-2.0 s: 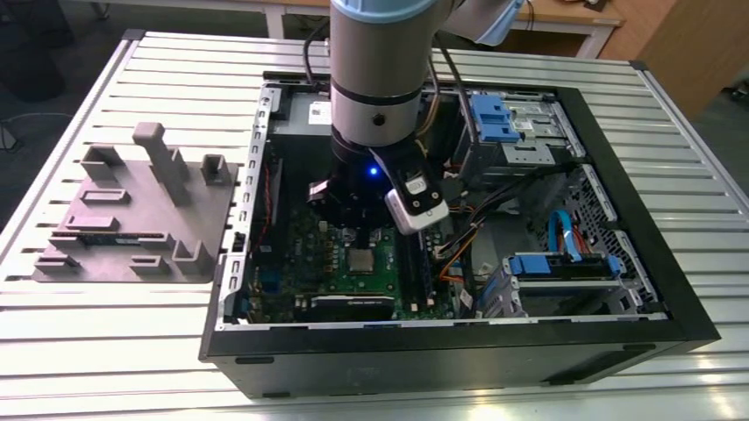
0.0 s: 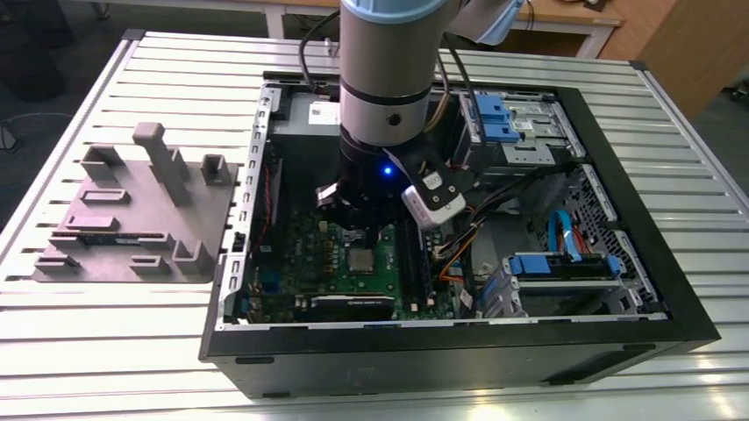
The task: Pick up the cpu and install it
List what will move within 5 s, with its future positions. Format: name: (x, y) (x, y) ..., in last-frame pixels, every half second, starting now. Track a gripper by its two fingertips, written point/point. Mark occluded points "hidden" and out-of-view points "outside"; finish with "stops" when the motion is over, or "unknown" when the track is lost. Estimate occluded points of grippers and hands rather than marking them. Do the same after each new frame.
gripper: (375, 246)/(375, 246) (376, 246)/(376, 246) (378, 246)/(377, 246) (379, 245)/(379, 245) (379, 245)/(379, 245) (379, 245)/(379, 245) (380, 245)/(380, 245) (381, 244)/(381, 244) (388, 242)/(388, 242) (392, 237)/(392, 237) (392, 231)/(391, 231)

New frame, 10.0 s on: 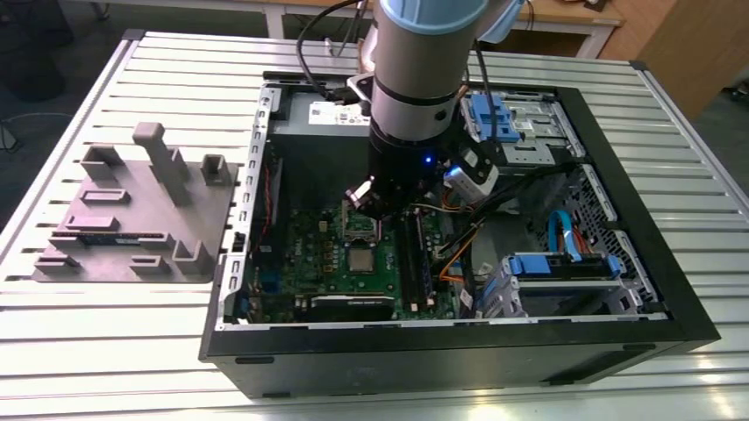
gripper: (396, 227)/(395, 227) (398, 221)/(398, 221) (398, 217)/(398, 217) (397, 210)/(397, 210) stops

